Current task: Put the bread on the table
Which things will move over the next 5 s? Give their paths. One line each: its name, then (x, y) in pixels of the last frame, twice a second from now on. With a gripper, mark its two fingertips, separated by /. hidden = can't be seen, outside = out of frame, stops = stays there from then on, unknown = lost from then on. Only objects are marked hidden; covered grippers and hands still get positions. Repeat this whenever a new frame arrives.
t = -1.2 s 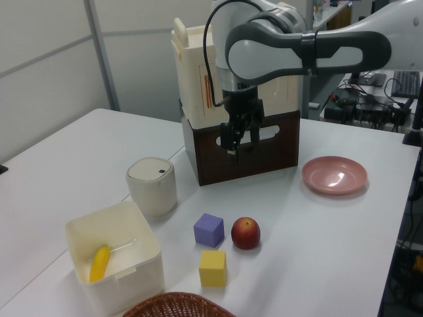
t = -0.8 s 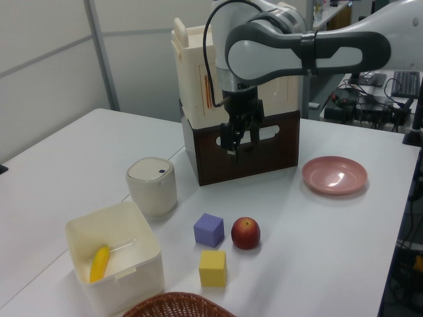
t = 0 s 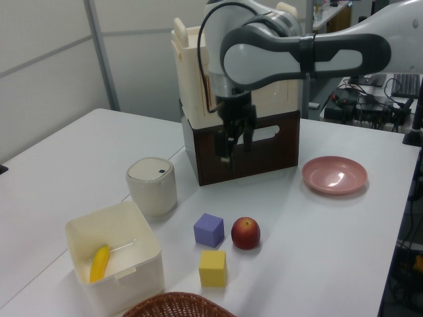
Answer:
striped bread loaf: hidden hidden hidden hidden hidden (192, 316) (201, 258) (229, 197) (246, 194) (241, 219) (241, 219)
gripper: (248, 149)/(230, 168) (215, 191)/(203, 218) (179, 256)/(169, 289) (180, 310)/outside outside outside (191, 256)/(188, 265) (228, 184)/(225, 191) (244, 160)/(238, 176) (247, 141)/(233, 159) (256, 137)/(236, 154)

